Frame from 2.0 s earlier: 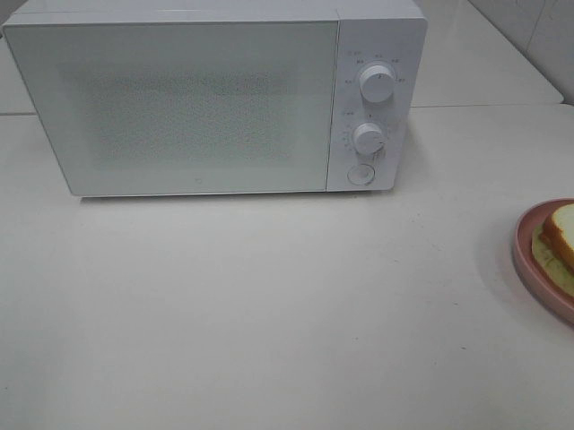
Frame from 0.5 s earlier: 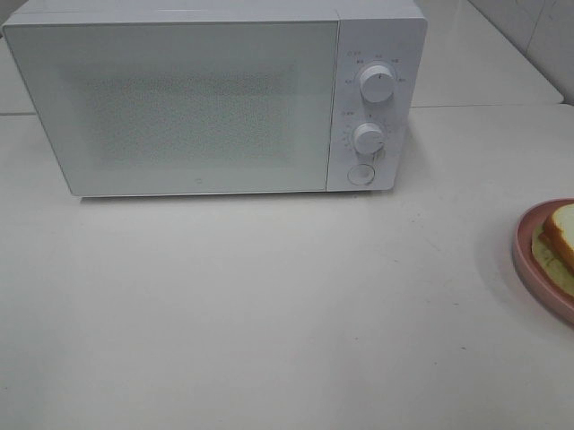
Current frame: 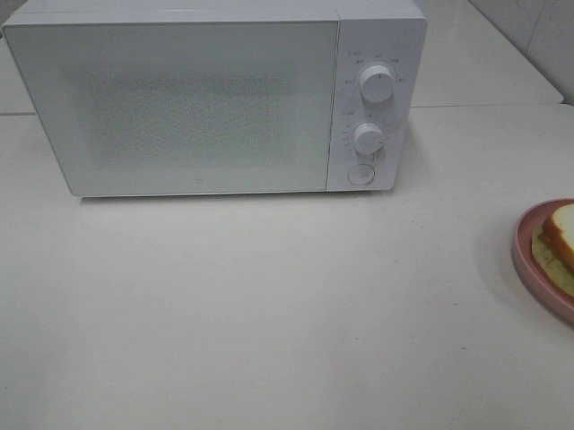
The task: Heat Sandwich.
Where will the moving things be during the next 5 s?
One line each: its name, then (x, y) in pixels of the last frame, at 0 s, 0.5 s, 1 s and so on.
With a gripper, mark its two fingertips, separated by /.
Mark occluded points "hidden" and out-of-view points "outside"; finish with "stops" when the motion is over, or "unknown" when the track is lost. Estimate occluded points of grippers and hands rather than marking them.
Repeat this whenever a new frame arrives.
black robot gripper: outside outside outside outside outside outside outside (475, 174)/(481, 176) (436, 195)/(441, 198) (383, 190)/(386, 194) (364, 182)/(366, 186)

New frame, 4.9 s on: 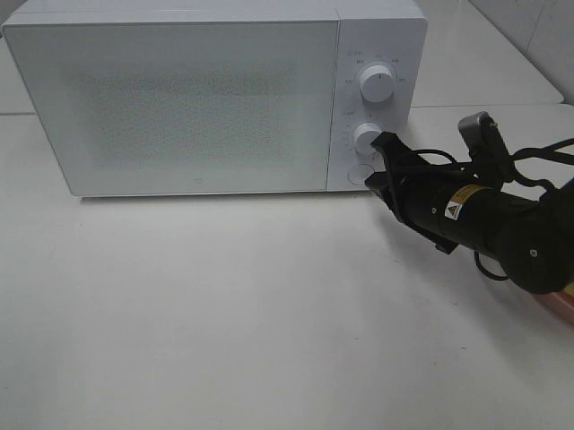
white microwave door: (183, 108) (183, 108) (183, 108) (183, 108) (183, 108) (183, 108) (183, 108) (182, 112) (177, 129) (165, 151) (122, 190)
black robot gripper: (365, 181)/(367, 185) (360, 185)/(361, 190) (361, 179)/(363, 184) (364, 169)/(365, 174) (353, 176)/(355, 181) (349, 179)/(351, 184) (353, 177)/(355, 181) (354, 174)/(355, 179) (351, 173)/(352, 178) stops

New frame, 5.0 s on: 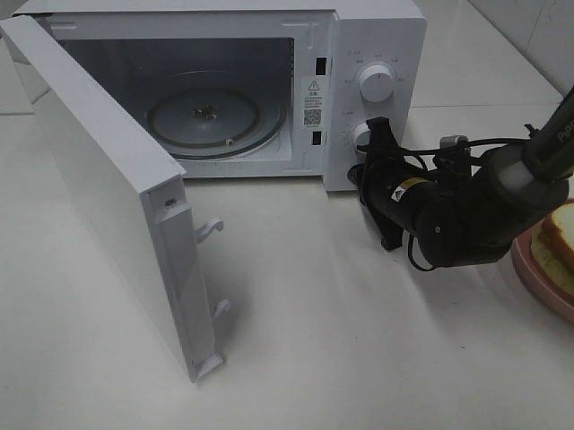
black robot gripper: (349, 171)/(350, 176) (349, 171)/(350, 176) (351, 169)/(352, 175) (370, 157)/(371, 162) (385, 181)/(388, 185) (400, 205)/(405, 208) (432, 222)/(446, 225) (471, 204)/(538, 193) (510, 198)/(564, 189) (507, 215)/(572, 210) (490, 243)/(567, 240)

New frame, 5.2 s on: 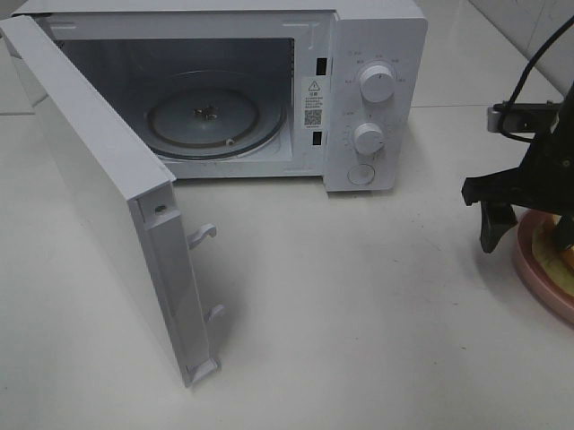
pink plate with sandwich: (570, 260) (570, 260) (570, 260) (571, 263) (572, 267) (572, 267) (572, 267) hidden hidden hidden (515, 255)
black robot gripper: (487, 253)/(563, 250) (485, 283)/(552, 279) (497, 284)/(544, 280) (512, 286)/(543, 280) (526, 288)/(544, 279) (537, 282)/(552, 273) (552, 271)/(562, 262) (572, 248)/(572, 240) (569, 259)/(572, 245) (564, 259)/(572, 237) (563, 245)/(571, 214)

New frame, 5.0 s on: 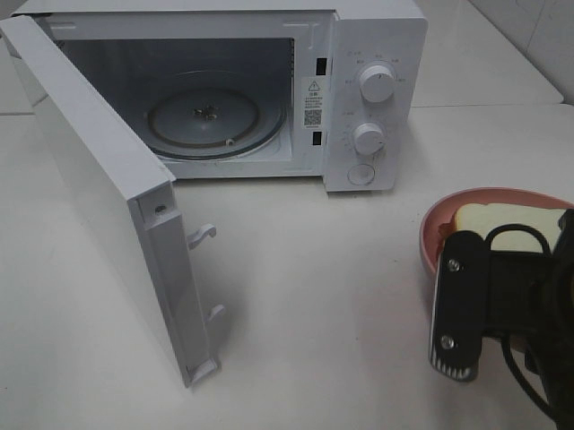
pink plate with sandwich: (515, 255) (443, 250) (355, 250) (327, 234) (283, 198) (236, 164) (207, 131) (198, 114) (191, 105) (198, 107) (203, 106)
black robot gripper: (563, 245)/(570, 212) (479, 242)/(477, 209) (404, 249)/(398, 215) (372, 230)/(365, 198) (319, 185)/(312, 158) (265, 147)/(259, 123) (234, 113)/(228, 90) (223, 96)/(217, 73) (215, 90)/(209, 68) (220, 94)/(215, 74) (225, 103)/(220, 71)

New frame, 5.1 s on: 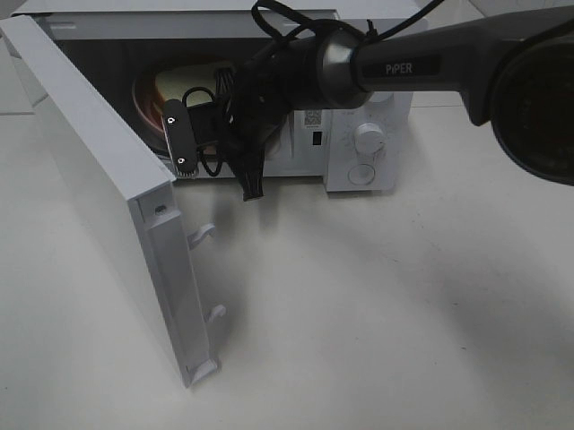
black robot gripper: (225, 105)/(221, 71) (232, 116)/(228, 46) (233, 128)/(233, 44) (237, 147)/(244, 44) (259, 167)/(287, 53) (325, 182)/(384, 95) (445, 188)/(535, 155) outside outside outside outside

